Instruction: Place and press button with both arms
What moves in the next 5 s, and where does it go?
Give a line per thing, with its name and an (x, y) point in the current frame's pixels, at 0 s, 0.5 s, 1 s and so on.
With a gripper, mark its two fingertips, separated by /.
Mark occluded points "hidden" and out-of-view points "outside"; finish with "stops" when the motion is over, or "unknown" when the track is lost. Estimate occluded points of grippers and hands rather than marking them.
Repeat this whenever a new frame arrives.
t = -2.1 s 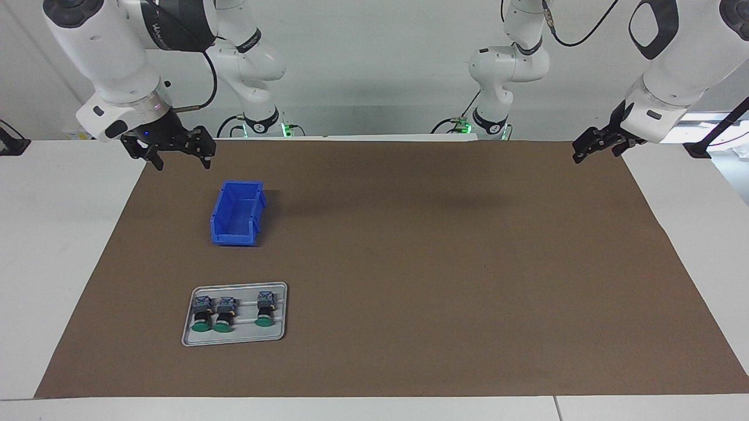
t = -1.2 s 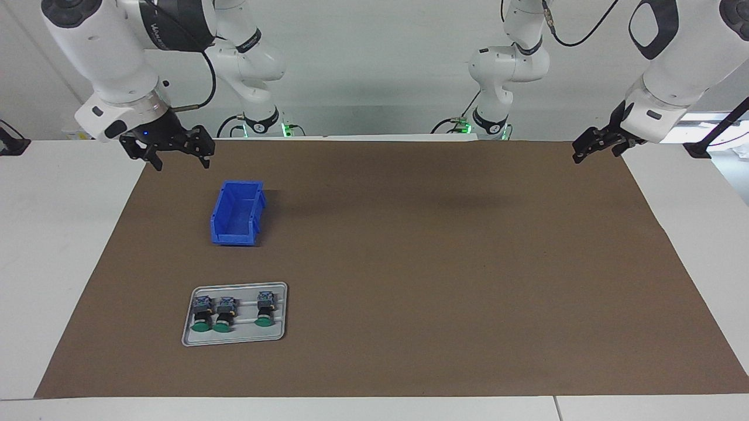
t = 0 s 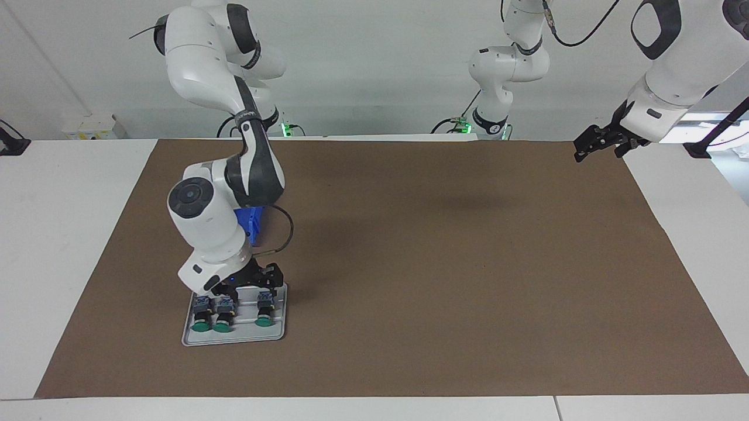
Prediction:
green push button: (266, 309) (266, 309) (266, 309) (261, 306) (310, 268) (368, 231) (385, 228) (386, 235) stops
robot's left gripper: (581, 158)/(618, 153) (587, 158)/(624, 153) (584, 158)/(621, 154) (584, 158)/(622, 154) (584, 158)/(622, 154) (587, 159)/(624, 155) (586, 159)/(624, 155) (587, 159)/(624, 155) (587, 161)/(623, 154) (568, 168)/(599, 154) (532, 170)/(556, 148)
robot's right gripper: (238, 299)/(274, 294) (244, 311)/(278, 306) (249, 307)/(280, 304) (254, 304)/(269, 302) (303, 254)/(317, 259) (378, 216)/(386, 227) (391, 227)/(394, 238) (389, 229)/(392, 245) (342, 214)/(352, 242) (241, 175)/(266, 200) (177, 155)/(215, 168)

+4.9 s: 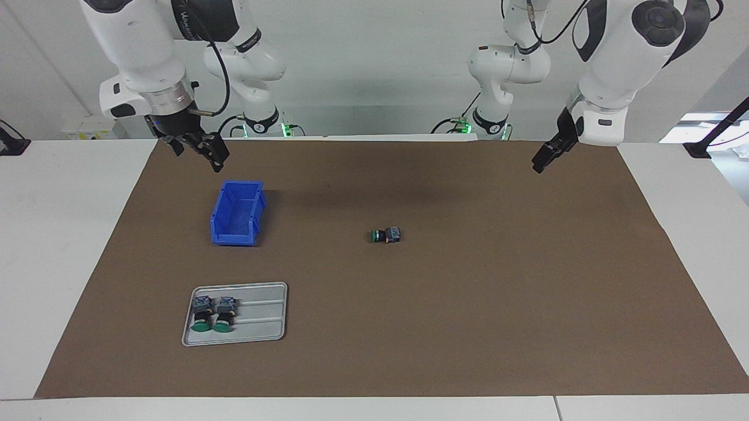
robot's left gripper: (537, 170)/(563, 149) (497, 171)/(518, 148) (465, 181)/(483, 157) (433, 200)/(435, 172) (413, 217)/(409, 191) (394, 227)/(389, 201) (383, 242)/(378, 218) (380, 244)/(376, 222) (381, 245)/(377, 224) (380, 244)/(377, 227) (379, 241)/(377, 231)
robot's right gripper: (181, 154)/(218, 169) (155, 160)/(198, 164) (145, 160)/(188, 164) (154, 161)/(197, 162) stops

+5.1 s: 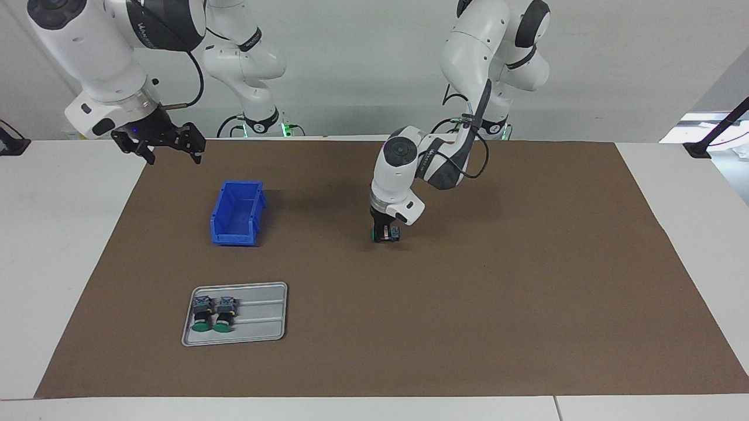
green push button: (386, 235) (390, 235) (396, 234) (398, 236) (398, 238) (396, 234) (397, 233) (399, 231) (405, 232) stops
robot's left gripper: (379, 241)/(377, 231) (381, 242)/(380, 232) (397, 238)/(394, 228) (392, 245)/(388, 235) (395, 245)/(392, 235) (393, 239)/(391, 229) (394, 238)/(392, 228) (395, 233)/(393, 224) (405, 236)/(401, 226) stops

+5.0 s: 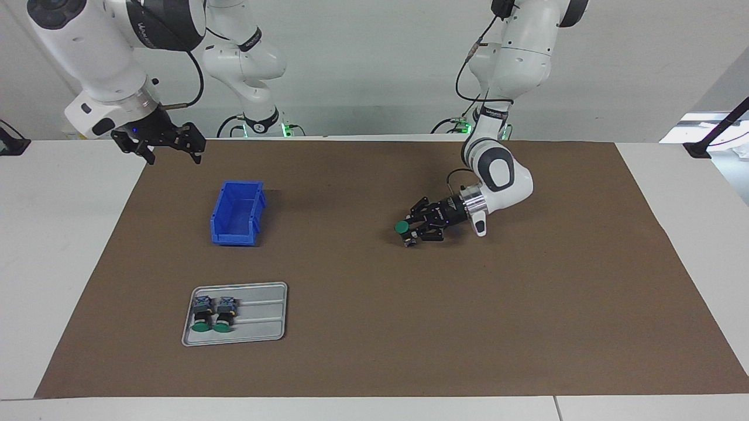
green push button: (406, 234) (410, 238) (415, 242) (419, 247) stops
robot's left gripper: (404, 237)/(401, 228) (415, 246)/(407, 228) (419, 248)/(408, 224) (420, 242)/(408, 218) (424, 233)/(414, 211) (426, 221)/(424, 213) (434, 224)/(435, 220) (429, 226)/(430, 226) (424, 234)/(424, 234) (423, 238)/(423, 238) (423, 240)/(423, 240)

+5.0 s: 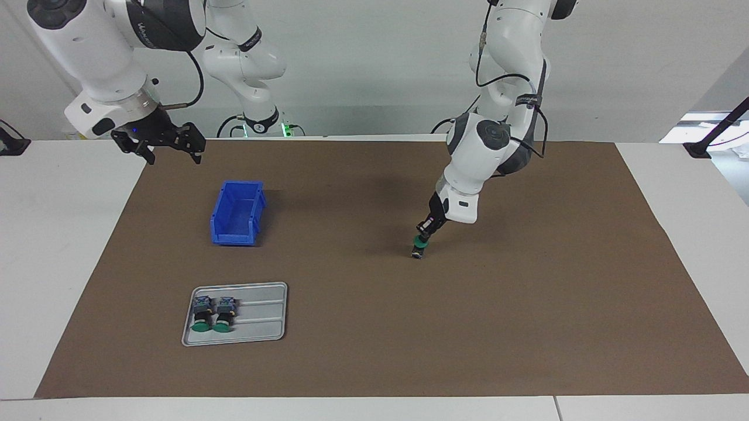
green push button: (419, 247) (419, 247) (419, 247) (419, 247) (419, 247) (419, 247) (419, 247) (419, 247) (419, 247) (407, 248) (391, 251)
robot's left gripper: (423, 240)/(423, 240) (423, 241)/(423, 241) (423, 240)/(423, 240) (464, 230)/(466, 228) (523, 223)/(528, 217) (533, 218)/(549, 202) (570, 188)/(598, 175) (593, 158)/(627, 147) (595, 161)/(631, 152) (581, 162)/(617, 154) (576, 162)/(612, 155)
robot's right gripper: (154, 161)/(197, 161) (154, 161)/(197, 161) (154, 161)/(197, 161) (157, 161)/(200, 160) (193, 158)/(235, 157) (299, 175)/(337, 180) (374, 212)/(409, 221) (396, 236)/(428, 244) (399, 245)/(431, 253) (408, 244)/(434, 250) (401, 244)/(413, 246)

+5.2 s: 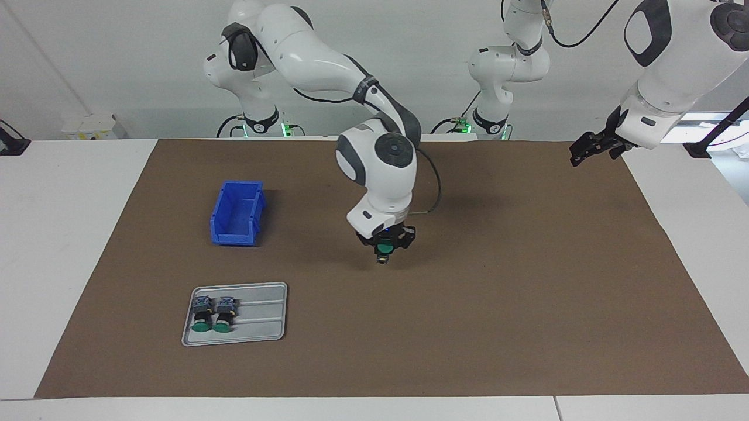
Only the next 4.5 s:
green push button: (384, 251) (295, 256) (271, 251) (246, 232) (228, 218) (232, 218) (231, 220) (234, 225) stops
robot's left gripper: (576, 162)/(612, 155) (576, 162)/(612, 155) (579, 162)/(615, 154) (582, 161)/(618, 153) (589, 159)/(624, 150) stops
robot's right gripper: (377, 251)/(390, 252) (287, 255)/(301, 253) (268, 252)/(282, 250) (245, 223)/(258, 221) (223, 219)/(236, 218) (229, 218)/(241, 216) (224, 217)/(245, 214) (211, 214)/(244, 209) (183, 183)/(221, 178) (148, 147)/(191, 143)

